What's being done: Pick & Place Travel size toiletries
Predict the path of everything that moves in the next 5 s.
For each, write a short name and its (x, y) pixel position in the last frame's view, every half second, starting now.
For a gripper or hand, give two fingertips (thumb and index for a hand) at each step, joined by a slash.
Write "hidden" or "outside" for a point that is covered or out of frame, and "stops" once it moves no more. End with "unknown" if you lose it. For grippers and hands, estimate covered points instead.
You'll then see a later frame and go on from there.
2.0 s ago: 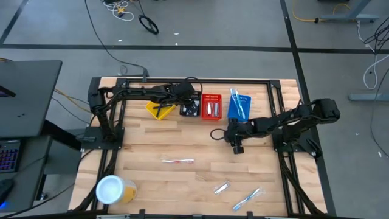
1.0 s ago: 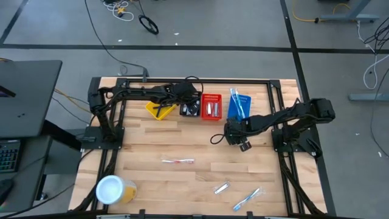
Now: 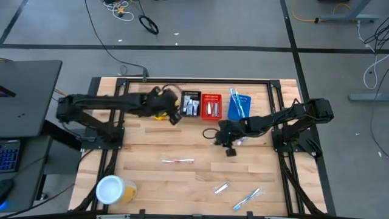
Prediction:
wrapped red toothbrush: (178, 161) (178, 161) (178, 161) (178, 161) (178, 161) (178, 161) (178, 161) (184, 155) (197, 138) (210, 122) (227, 109)
silver nail clipper: (216, 142) (211, 117) (209, 103) stops
robot's left gripper: (174, 100)/(179, 106) (165, 110)/(169, 117) (167, 103)/(171, 109) (167, 98)/(171, 105) (172, 108)/(174, 115) (171, 108)/(175, 114) (172, 110)/(175, 117) stops
robot's right gripper: (216, 145)/(216, 143) (204, 103)/(205, 101) (207, 103)/(210, 101) (213, 106)/(216, 102) (206, 141)/(207, 137) (192, 159)/(191, 154) (190, 164)/(190, 157) (192, 163)/(192, 157) (194, 161)/(194, 157) (212, 133)/(215, 130) (236, 114)/(240, 113)

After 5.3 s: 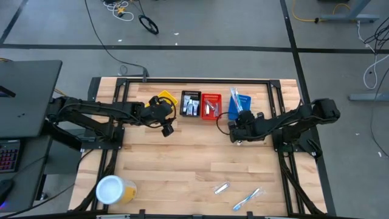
small toothpaste tube: (244, 137) (244, 137) (244, 137) hidden hidden hidden hidden (226, 139) (215, 124) (211, 110) (204, 107)
human hand: outside outside outside outside outside outside (331, 26)/(328, 33) (324, 33)/(325, 40) outside outside outside
robot's left gripper: (173, 111)/(176, 118) (173, 111)/(176, 118) (173, 111)/(176, 118) (173, 111)/(176, 118) (173, 111)/(176, 118) (173, 111)/(176, 118) (173, 111)/(176, 118) (173, 111)/(176, 118) (178, 109)/(181, 116) (184, 111)/(187, 117) (198, 115)/(201, 121)
robot's right gripper: (239, 114)/(243, 113) (237, 113)/(243, 111) (233, 134)/(236, 129) (240, 144)/(240, 138) (244, 143)/(243, 137) (243, 142)/(242, 136) (240, 142)/(239, 137) (234, 143)/(234, 139) (206, 125)/(207, 121) (211, 104)/(213, 102) (199, 105)/(201, 102)

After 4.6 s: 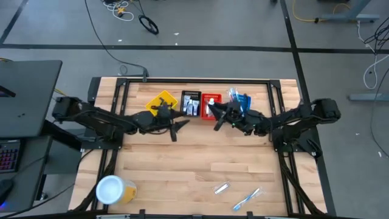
small toothpaste tube: (211, 107) (202, 106) (198, 108) (197, 108) (197, 108) (194, 107) (190, 101) (191, 102) stops
robot's left gripper: (187, 113)/(189, 120) (198, 114)/(201, 120) (199, 110)/(203, 116) (200, 112)/(201, 114) (200, 112)/(200, 113) (197, 111)/(197, 111) (189, 107)/(190, 107) (186, 106)/(187, 107) stops
robot's right gripper: (209, 105)/(210, 102) (200, 104)/(202, 102) (196, 109)/(198, 106) (196, 108)/(198, 106) (196, 109)/(198, 106) (196, 110)/(199, 106) (202, 121)/(205, 116) (201, 133)/(202, 128) (209, 171)/(206, 165) (227, 187)/(224, 181) (227, 188)/(224, 182)

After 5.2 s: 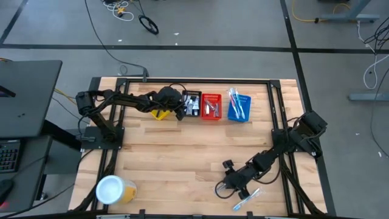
wrapped silver nail clipper: (222, 188) (214, 179) (209, 121) (206, 109) (209, 108) stops
wrapped blue toothbrush: (248, 199) (248, 199) (248, 199) (248, 199) (248, 199) (248, 199) (248, 199) (248, 199) (245, 198) (238, 194) (231, 143)
robot's left gripper: (185, 105)/(187, 107) (185, 104)/(187, 107) (184, 104)/(187, 106) (184, 104)/(187, 106) (185, 104)/(187, 107) (185, 104)/(187, 107) (185, 104)/(187, 107) (186, 107)/(188, 110) (198, 112)/(198, 116) stops
robot's right gripper: (226, 187)/(224, 181) (219, 180)/(218, 177) (213, 124)/(215, 122) (210, 111)/(212, 108) (208, 111)/(211, 107) (214, 136)/(214, 131) (243, 186)/(240, 180) (248, 199)/(245, 193) (247, 201)/(244, 195) (241, 199)/(240, 197) (228, 141)/(229, 140)

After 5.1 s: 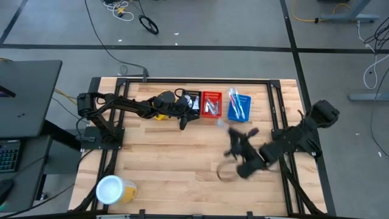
wrapped blue toothbrush: (230, 131) (235, 100) (236, 99) (236, 100) stops
robot's left gripper: (199, 114)/(199, 118) (200, 116)/(200, 120) (200, 116)/(200, 120) (200, 116)/(200, 120) (200, 116)/(200, 120) (192, 115)/(192, 117) (164, 105)/(164, 106) (149, 111)/(149, 112) (149, 115)/(149, 115) stops
robot's right gripper: (228, 129)/(229, 128) (235, 99)/(236, 98) (238, 98)/(240, 98) (238, 98)/(241, 97) (234, 99)/(237, 98) (216, 111)/(217, 111) (235, 122)/(235, 121) (241, 126)/(241, 126) (245, 129)/(245, 129) stops

